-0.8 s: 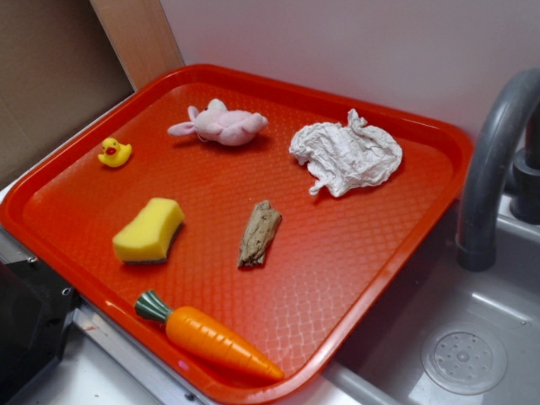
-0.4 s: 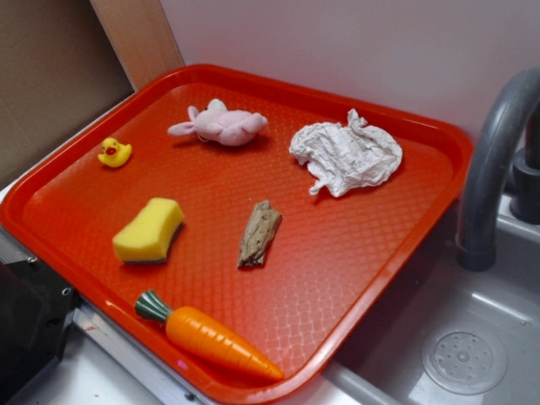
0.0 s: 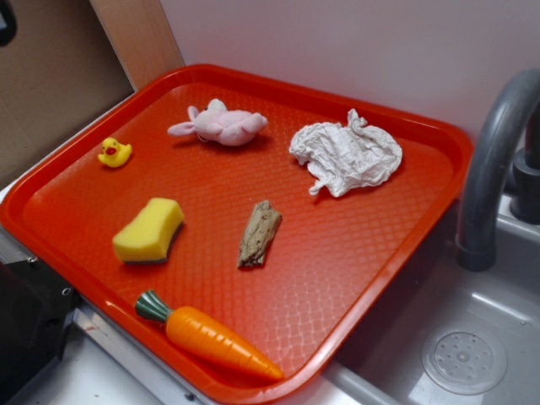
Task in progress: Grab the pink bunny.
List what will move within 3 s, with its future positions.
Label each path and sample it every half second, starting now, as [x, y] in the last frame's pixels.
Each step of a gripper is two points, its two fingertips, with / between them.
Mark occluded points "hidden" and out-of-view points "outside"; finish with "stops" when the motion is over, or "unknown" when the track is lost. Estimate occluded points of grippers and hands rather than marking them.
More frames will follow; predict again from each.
pink plush bunny: [222, 126] [222, 126] [222, 126] [226, 127] [220, 128] [179, 93] [146, 57]
robot's right gripper: outside/[24, 28] [120, 22]/[113, 65] [199, 71]/[193, 116] [235, 106]/[228, 147] [234, 138]/[233, 167] [176, 111]/[198, 131] [141, 55]/[177, 68]

